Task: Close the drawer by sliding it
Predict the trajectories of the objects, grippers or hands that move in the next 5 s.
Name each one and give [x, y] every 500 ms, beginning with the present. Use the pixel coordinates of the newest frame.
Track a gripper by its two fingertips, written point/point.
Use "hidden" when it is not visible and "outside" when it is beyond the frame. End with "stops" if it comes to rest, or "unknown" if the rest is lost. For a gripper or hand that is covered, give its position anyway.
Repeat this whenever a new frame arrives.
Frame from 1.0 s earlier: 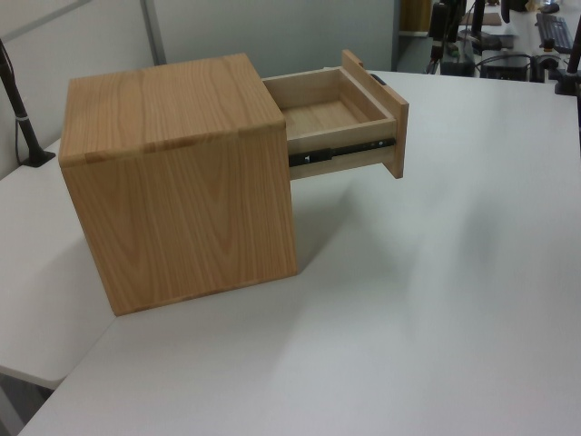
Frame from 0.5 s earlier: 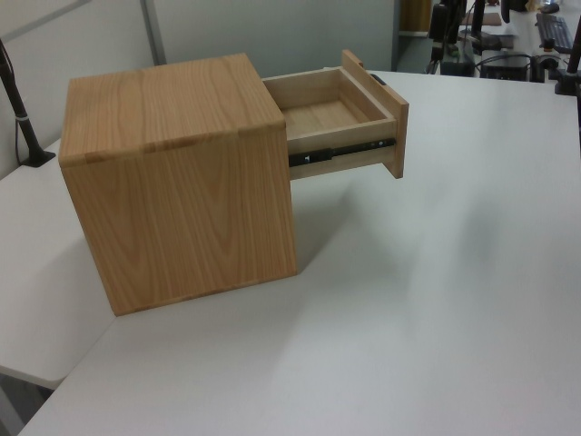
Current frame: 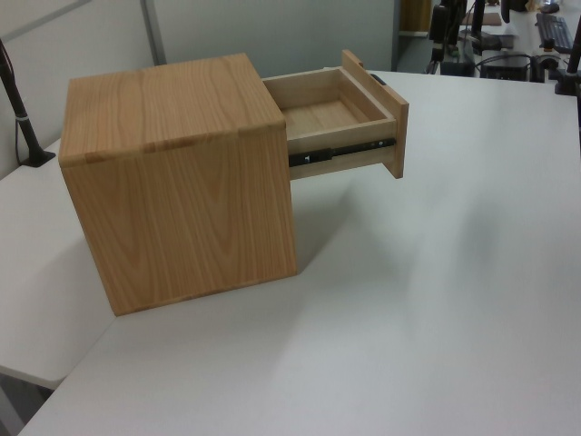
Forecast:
wooden drawer with black handle: [316, 121] [316, 121] [316, 121] [315, 121] [301, 123] [272, 128] [242, 133] [214, 137] [203, 139] stops
gripper: [450, 45]/[437, 60] [446, 50]/[440, 66] [430, 73]/[431, 81] [405, 99]/[406, 101] [378, 101]/[378, 103] [347, 102]/[347, 103] [317, 112]/[317, 114] [292, 115]/[291, 116] [282, 117]/[281, 118] [312, 103]/[311, 105] [381, 66]/[377, 75]

